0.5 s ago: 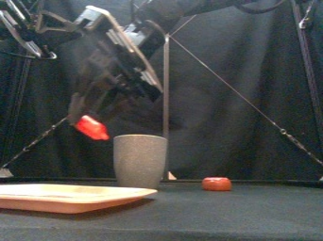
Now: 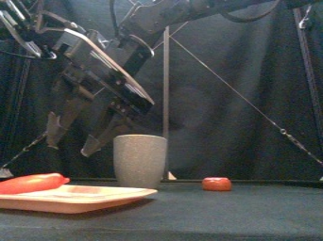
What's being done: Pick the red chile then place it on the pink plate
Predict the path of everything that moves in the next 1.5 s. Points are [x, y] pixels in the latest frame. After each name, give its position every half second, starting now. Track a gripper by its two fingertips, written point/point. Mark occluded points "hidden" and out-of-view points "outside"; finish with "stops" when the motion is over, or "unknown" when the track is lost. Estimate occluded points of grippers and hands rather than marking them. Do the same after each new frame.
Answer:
right gripper: [53, 147]/[84, 154] [123, 66]/[139, 80] [189, 23]/[192, 42] [242, 2]/[231, 24]

